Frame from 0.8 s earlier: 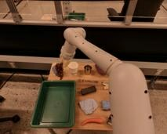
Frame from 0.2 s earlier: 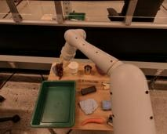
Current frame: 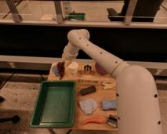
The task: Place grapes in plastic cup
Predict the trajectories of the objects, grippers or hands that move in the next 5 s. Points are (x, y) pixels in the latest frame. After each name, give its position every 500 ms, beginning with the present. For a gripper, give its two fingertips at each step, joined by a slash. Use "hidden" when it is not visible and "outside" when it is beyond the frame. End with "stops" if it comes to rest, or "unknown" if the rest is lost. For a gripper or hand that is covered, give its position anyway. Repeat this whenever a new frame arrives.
bunch of red grapes: (61, 69) (61, 65) (61, 61) (59, 58) (57, 56) (55, 56) (53, 56) (51, 57) (51, 58) (52, 60) (53, 62)
robot's right gripper: (63, 64)/(63, 63) (64, 60)/(63, 59) (63, 57)/(63, 55) (61, 53)/(61, 52) (59, 52)/(59, 50) (57, 51)/(57, 49) (56, 50)/(55, 49) (54, 52)/(53, 50) (53, 53)/(52, 52) (54, 55)/(53, 54) (55, 57)/(54, 55)

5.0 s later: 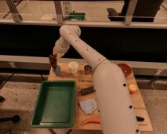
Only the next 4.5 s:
bunch of red grapes: (53, 62) (53, 63) (53, 63) (53, 64) (53, 65) (53, 66) (54, 66) stops
robot's right gripper: (55, 57)/(54, 55) (55, 58)/(54, 56) (55, 58)/(54, 57) (54, 60)/(53, 59) (54, 61)/(53, 60) (54, 62)/(53, 61) (55, 62)/(54, 61) (55, 62)/(54, 61) (55, 63)/(53, 61) (61, 66)/(53, 58)

